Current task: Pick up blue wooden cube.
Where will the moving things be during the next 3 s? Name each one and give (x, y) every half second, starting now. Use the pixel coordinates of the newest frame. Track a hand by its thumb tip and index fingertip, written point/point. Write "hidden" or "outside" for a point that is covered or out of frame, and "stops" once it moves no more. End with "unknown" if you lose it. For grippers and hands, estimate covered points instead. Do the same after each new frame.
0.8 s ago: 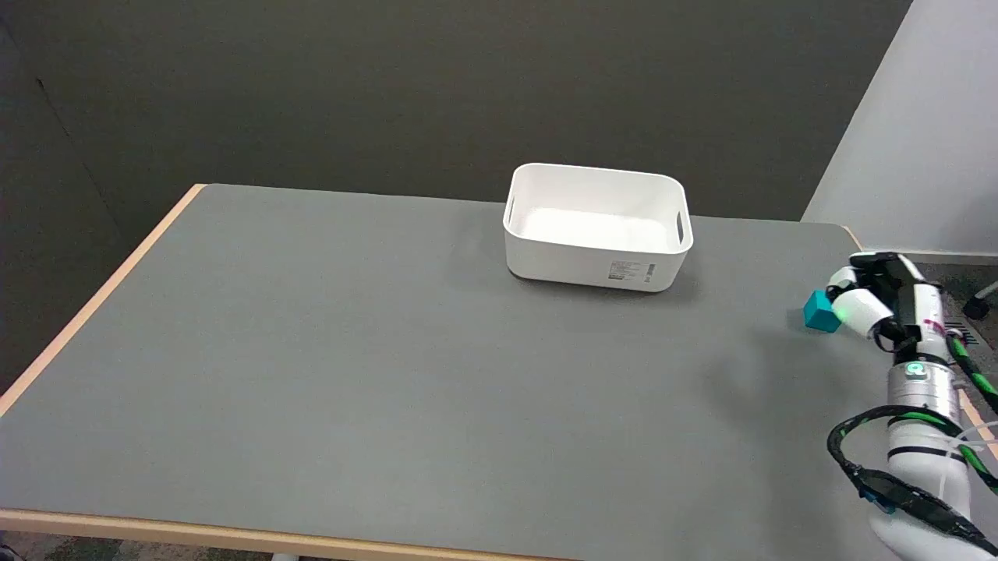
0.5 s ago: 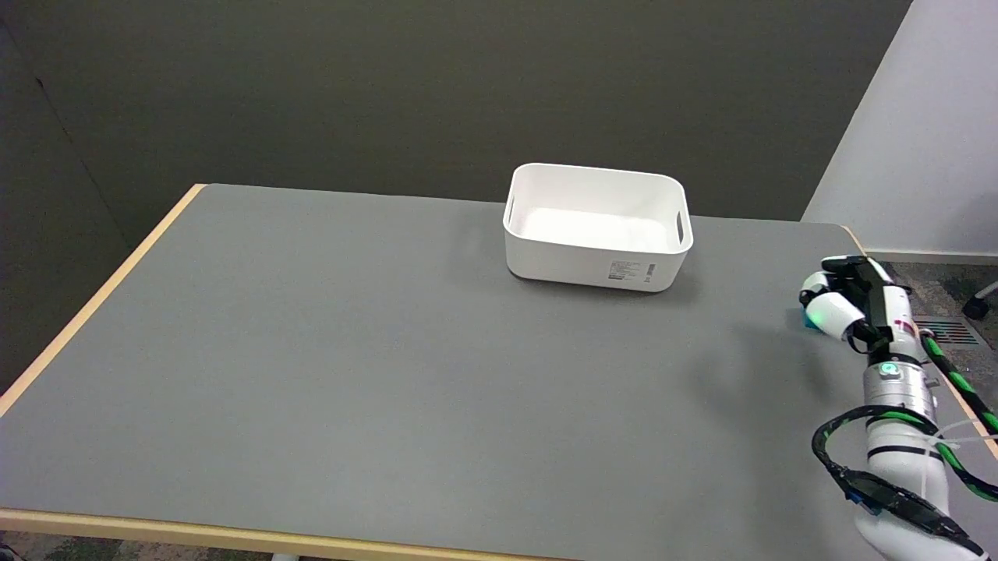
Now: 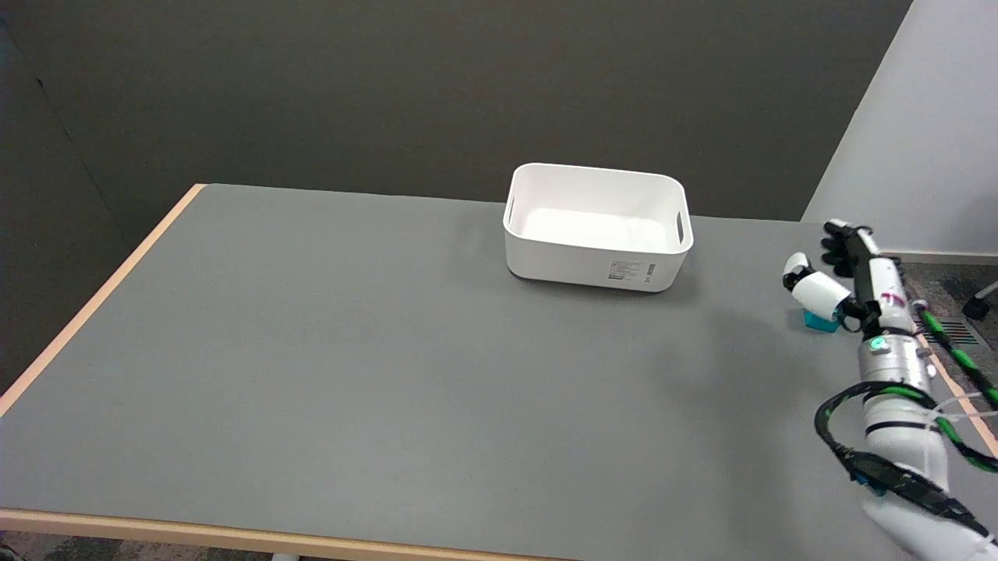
white five-fingered robot hand: (800, 257)/(828, 228) (825, 252)/(876, 199) (819, 278)/(862, 226) (812, 303)/(847, 252) (806, 329)/(833, 279) (816, 323)/(834, 295) (811, 306)/(839, 279)

